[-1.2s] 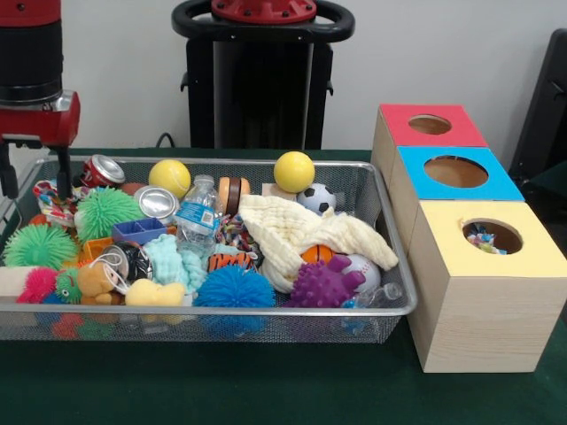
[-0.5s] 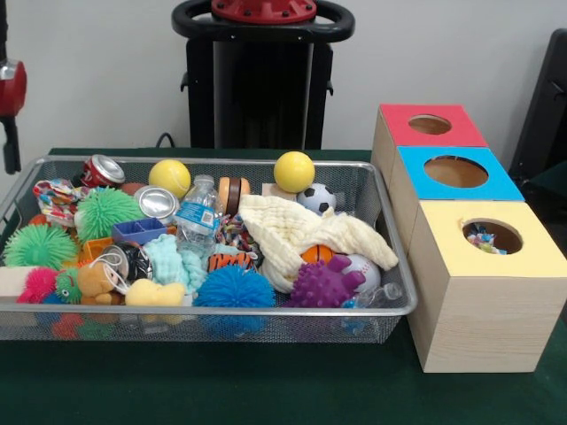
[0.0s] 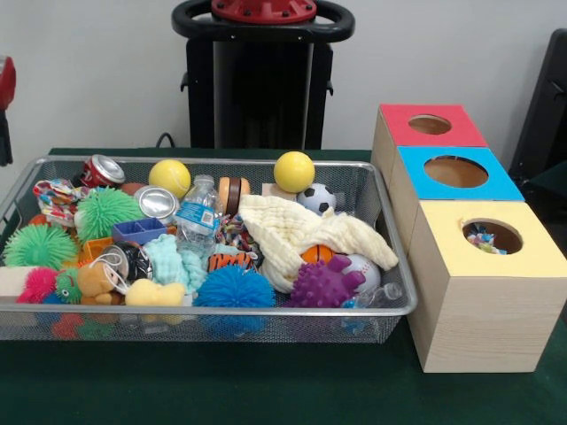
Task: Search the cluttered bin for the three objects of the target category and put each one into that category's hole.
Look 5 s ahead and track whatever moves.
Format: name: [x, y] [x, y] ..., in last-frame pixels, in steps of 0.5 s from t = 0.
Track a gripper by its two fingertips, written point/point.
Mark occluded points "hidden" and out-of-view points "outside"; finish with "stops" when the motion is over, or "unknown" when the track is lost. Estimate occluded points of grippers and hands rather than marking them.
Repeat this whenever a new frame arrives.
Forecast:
gripper: outside [19, 165]/outside [41, 169]/[4, 172] [44, 181]/[8, 184] [50, 188]/[16, 192] [58, 193]/[25, 197] [65, 198]/[34, 202] [63, 204]/[33, 208] [70, 210]/[40, 215] [77, 214]/[48, 219] [66, 218]/[66, 218]

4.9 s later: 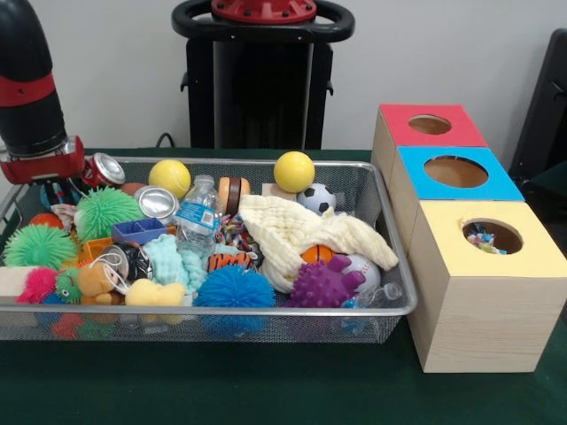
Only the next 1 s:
gripper: [66, 218]/[66, 218] [65, 217]/[65, 217] [60, 203]/[60, 203]

